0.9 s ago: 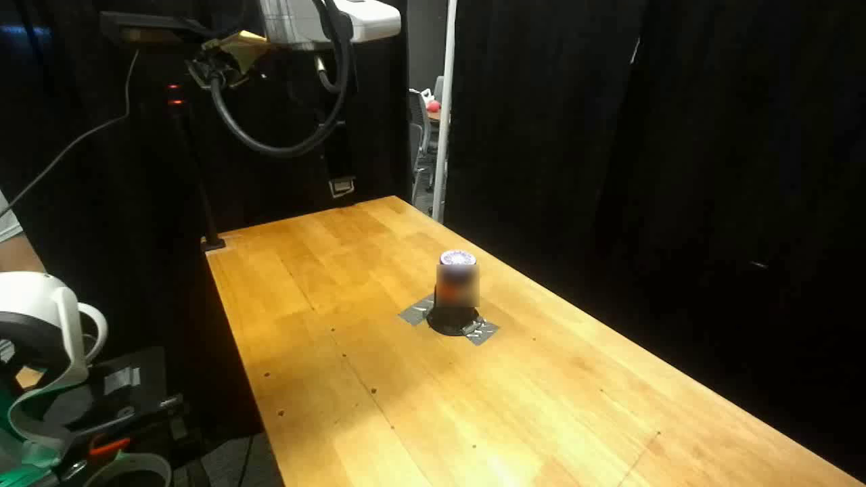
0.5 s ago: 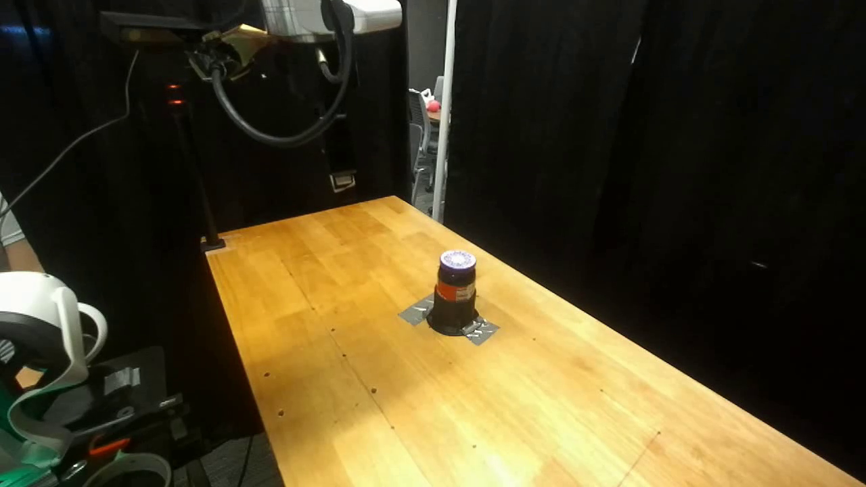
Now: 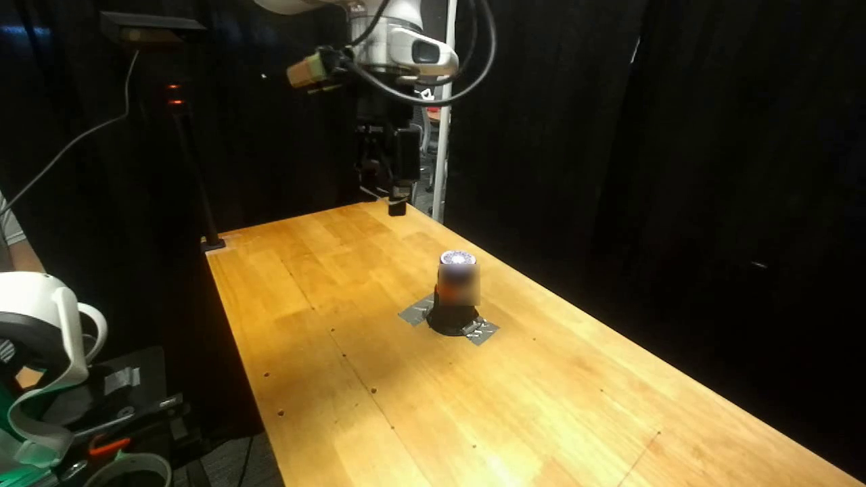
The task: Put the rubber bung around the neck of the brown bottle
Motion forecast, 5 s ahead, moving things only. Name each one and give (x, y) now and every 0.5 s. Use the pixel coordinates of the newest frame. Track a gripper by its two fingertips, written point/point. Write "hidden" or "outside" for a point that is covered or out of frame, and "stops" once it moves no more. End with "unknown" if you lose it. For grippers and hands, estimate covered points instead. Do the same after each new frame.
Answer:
thin rubber band: (383, 195) (459, 208) (478, 225) (478, 250) (469, 262) (459, 268) (454, 271) (450, 276) stops
gripper: (397, 215)/(371, 201) (476, 227)/(440, 215) (495, 246)/(461, 228) (493, 269)/(461, 247) (484, 281)/(452, 258) (474, 287)/(441, 263) (470, 289)/(435, 264) (459, 299)/(426, 273) (459, 300)/(428, 276) (462, 301)/(432, 276) (448, 311)/(420, 287)

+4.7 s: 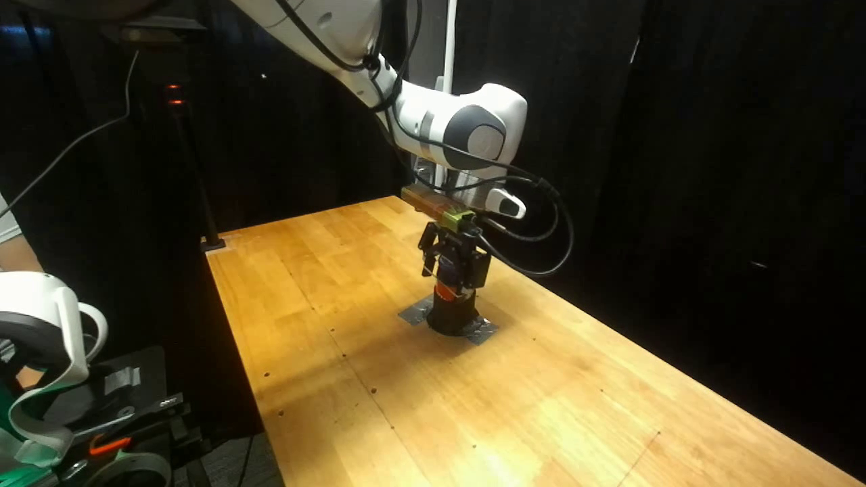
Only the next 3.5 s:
gripper: (457, 303)/(427, 278) (443, 313)/(421, 293) (433, 313)/(428, 308) (435, 308)/(431, 302) (436, 293)/(433, 287) (442, 288)/(439, 282) (443, 279)/(440, 272) (435, 276)/(432, 269)

